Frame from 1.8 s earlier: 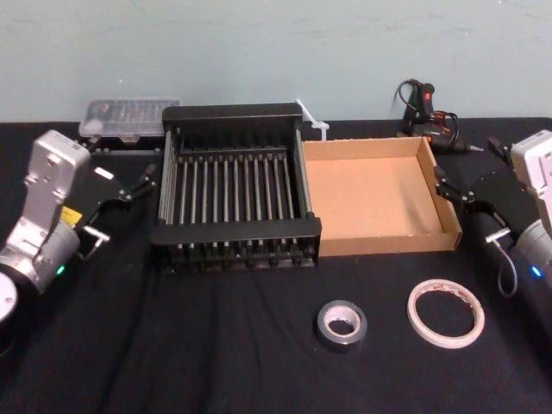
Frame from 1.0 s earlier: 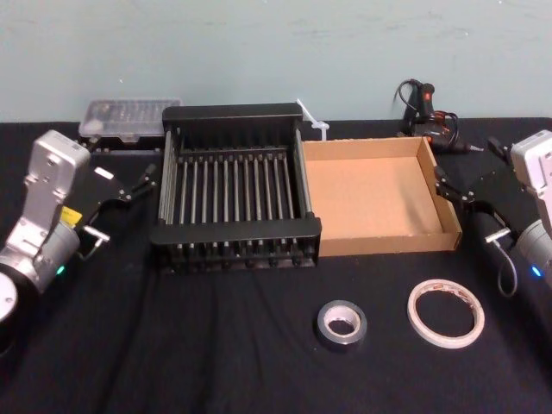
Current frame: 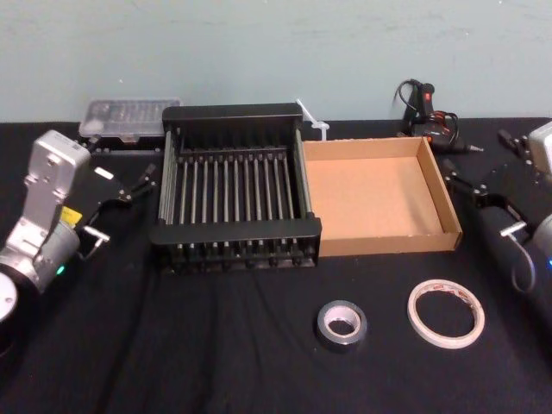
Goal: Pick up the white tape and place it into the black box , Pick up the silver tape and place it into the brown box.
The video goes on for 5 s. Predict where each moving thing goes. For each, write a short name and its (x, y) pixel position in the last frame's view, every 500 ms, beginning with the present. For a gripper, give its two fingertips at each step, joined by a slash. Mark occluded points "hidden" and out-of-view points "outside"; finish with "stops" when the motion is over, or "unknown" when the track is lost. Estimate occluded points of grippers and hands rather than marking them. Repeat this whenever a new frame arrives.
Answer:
robot's right gripper: (451, 162)/(502, 137) (476, 187)/(527, 161) (481, 244)/(529, 217) (465, 273)/(509, 247) (451, 288)/(493, 264) (446, 295)/(487, 270) (444, 300)/(485, 276) (444, 302)/(484, 277) stops

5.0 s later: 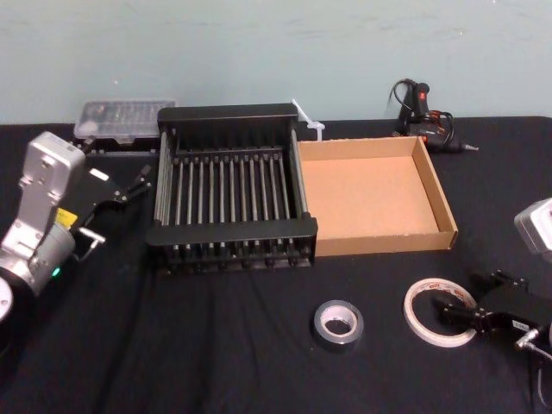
white tape roll: (445, 314) (445, 314) (445, 314) (441, 283) (436, 253) (411, 216) (373, 185) (328, 170) (293, 164) (270, 164) (268, 167)
robot's right gripper: (446, 302)/(481, 280) (455, 296)/(472, 286) (464, 293)/(468, 291) (464, 289)/(468, 286) (460, 238)/(465, 235) (435, 191)/(440, 189) (393, 161)/(397, 158) (343, 145)/(347, 142) (311, 138)/(314, 135) (289, 140)/(293, 136) (283, 146)/(286, 143)

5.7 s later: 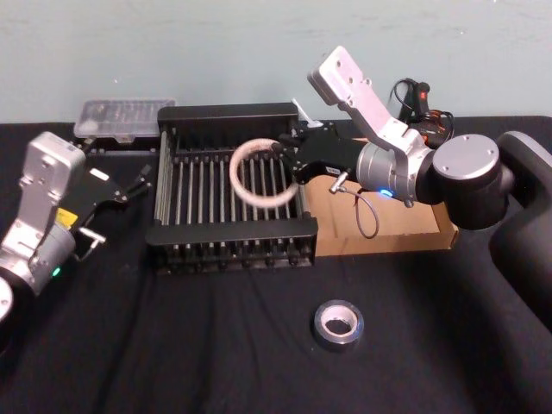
white tape roll: (264, 173) (260, 202) stops
robot's right gripper: (283, 147)/(288, 142) (273, 154)/(293, 133) (267, 161)/(300, 127) (287, 153)/(322, 118) (328, 179)/(364, 142) (349, 228)/(381, 189) (349, 273)/(378, 232) (345, 302)/(371, 259) (343, 314)/(369, 273) (340, 318)/(366, 278) (338, 316)/(364, 277)

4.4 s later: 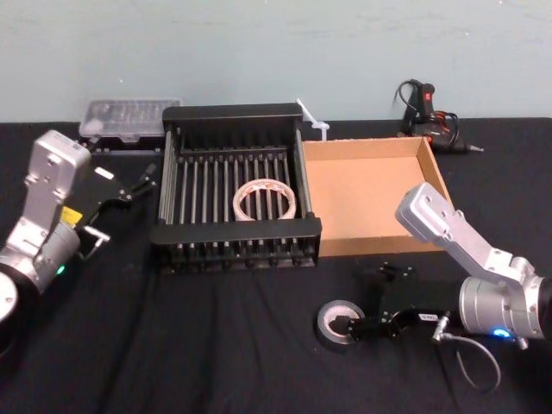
silver tape roll: (341, 325) (341, 325) (341, 325) (341, 325) (341, 324) (343, 320) (343, 317) (349, 292) (361, 250) (377, 204) (385, 187)
robot's right gripper: (341, 318)/(366, 277) (338, 316)/(365, 277) (337, 318)/(363, 279) (337, 317)/(364, 279) (339, 314)/(362, 282) (346, 304)/(356, 291) (350, 301)/(355, 294) (351, 290)/(356, 284) (372, 236)/(377, 231) (393, 184)/(400, 181) (397, 173)/(404, 170)

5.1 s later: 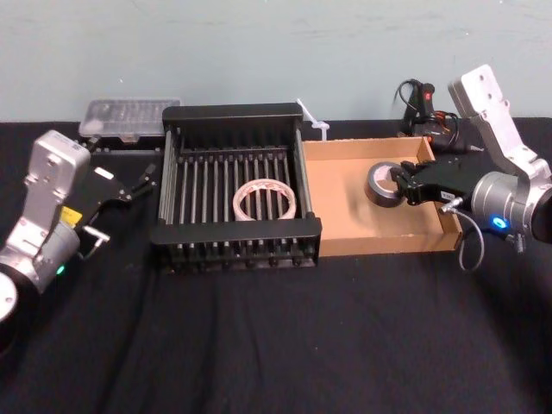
silver tape roll: (386, 184) (386, 185) (384, 197) (382, 209) stops
robot's right gripper: (397, 173)/(404, 170) (397, 174)/(404, 171) (386, 178)/(409, 166) (378, 183)/(418, 163) (392, 162)/(437, 140) (407, 160)/(458, 135) (417, 185)/(468, 160) stops

